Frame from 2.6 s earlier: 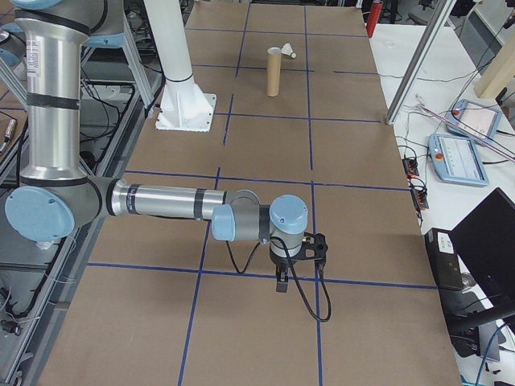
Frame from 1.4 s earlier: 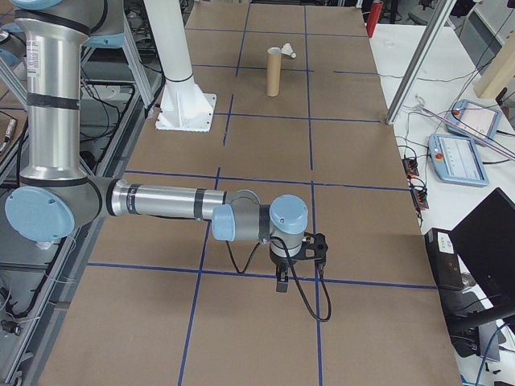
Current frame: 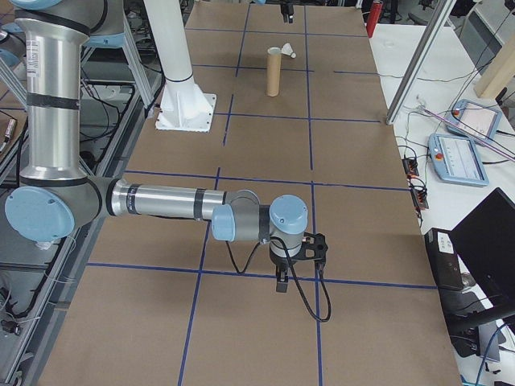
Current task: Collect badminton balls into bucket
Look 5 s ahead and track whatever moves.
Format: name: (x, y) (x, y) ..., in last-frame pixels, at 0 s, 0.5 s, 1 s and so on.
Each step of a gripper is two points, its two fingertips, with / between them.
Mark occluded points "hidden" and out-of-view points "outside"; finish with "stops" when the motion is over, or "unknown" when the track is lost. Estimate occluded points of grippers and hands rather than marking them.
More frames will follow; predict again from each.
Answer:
white shuttlecock: (288, 51) (288, 51) (288, 51) (288, 51) (287, 51) (287, 51) (286, 48) (284, 37) (282, 25) (284, 12) (289, 9)
right gripper: (286, 22)/(291, 23) (285, 29)/(291, 29) (284, 36)/(291, 36) (284, 43)/(291, 42) (285, 45)/(290, 44) (287, 48)/(289, 46) (288, 48)/(288, 45) (286, 38)/(286, 35) (285, 26)/(285, 23) (285, 14)/(286, 11) (290, 11)/(291, 8)

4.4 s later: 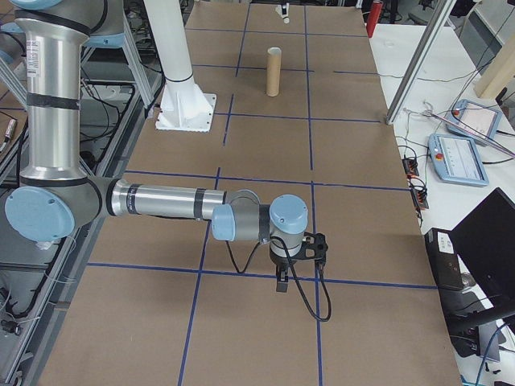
white shuttlecock: (282, 13) (288, 10) (293, 7) (298, 4) (292, 15) (286, 27) (281, 37) (279, 44) (277, 48) (275, 52) (274, 53)
right gripper: (284, 14)/(285, 11) (289, 11)/(290, 8) (293, 8)/(294, 5) (298, 5)/(299, 2) (291, 17)/(293, 14) (285, 29)/(286, 26) (280, 39)/(281, 36) (277, 44)/(278, 41) (275, 46)/(276, 43) (272, 48)/(273, 45) (279, 39)/(280, 36)

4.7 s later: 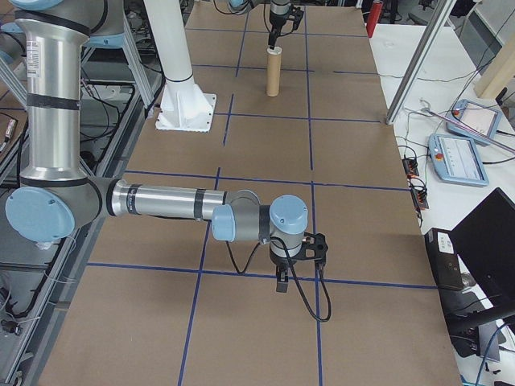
right gripper: (271, 49)/(272, 46) (283, 34)/(284, 31) (291, 25)/(291, 22) outside outside outside outside outside outside outside outside

